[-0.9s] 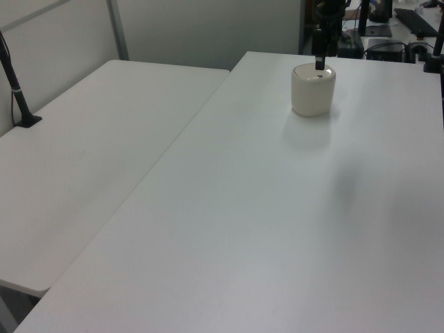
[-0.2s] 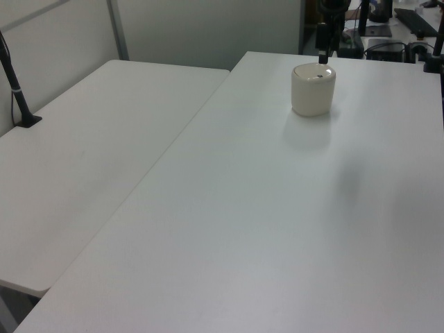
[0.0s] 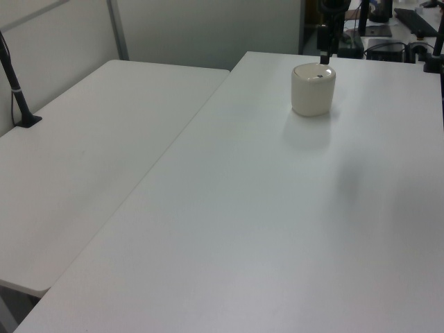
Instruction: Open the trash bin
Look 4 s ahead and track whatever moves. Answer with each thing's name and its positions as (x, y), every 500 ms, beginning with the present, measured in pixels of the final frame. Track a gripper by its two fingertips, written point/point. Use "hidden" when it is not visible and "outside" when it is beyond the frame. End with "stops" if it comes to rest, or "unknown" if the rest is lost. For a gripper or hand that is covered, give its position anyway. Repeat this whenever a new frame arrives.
small white trash bin: (313, 89) (313, 89) (313, 89) (313, 89) (313, 89) (313, 89) (312, 84) (312, 80) (312, 80)
gripper: (333, 54)/(325, 64) (334, 47)/(334, 47) (317, 55)/(317, 55) (317, 66)/(316, 66) (317, 73)/(316, 73) (317, 74)/(316, 75) (313, 58)/(313, 58) (325, 56)/(315, 64) unknown

